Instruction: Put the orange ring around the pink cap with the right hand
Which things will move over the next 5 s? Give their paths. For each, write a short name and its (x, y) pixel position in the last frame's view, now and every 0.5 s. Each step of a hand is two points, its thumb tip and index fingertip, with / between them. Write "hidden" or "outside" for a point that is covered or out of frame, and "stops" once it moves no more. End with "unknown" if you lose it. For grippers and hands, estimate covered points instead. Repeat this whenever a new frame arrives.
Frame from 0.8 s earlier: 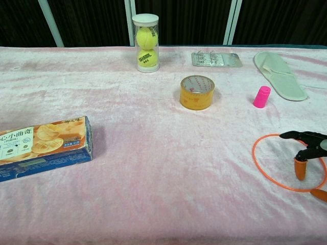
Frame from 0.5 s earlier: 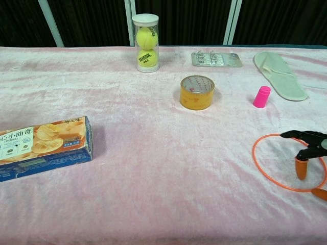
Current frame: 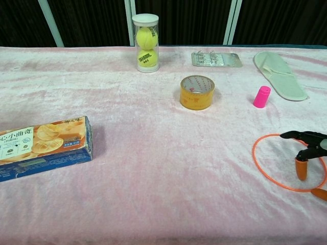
orange ring: (290, 163) (290, 163) (289, 163) (289, 162) (288, 163) (285, 163) (285, 163) (286, 155) (295, 119) (301, 84) (286, 85)
right robot hand: (312, 191)/(302, 179) (310, 193)/(303, 184) (309, 193)/(304, 185) (308, 193)/(304, 187) (306, 193)/(305, 189) (305, 193)/(305, 189) (306, 193)/(305, 189) (307, 185)/(306, 180) (314, 147)/(313, 142) (318, 109)/(317, 104) (298, 105)/(298, 101)

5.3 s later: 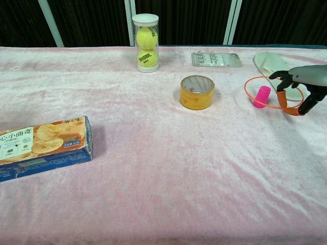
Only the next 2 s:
orange ring: (274, 92) (266, 107) stops
right robot hand: (285, 110)/(284, 107) (285, 116)/(279, 112) (290, 111)/(284, 106) outside outside

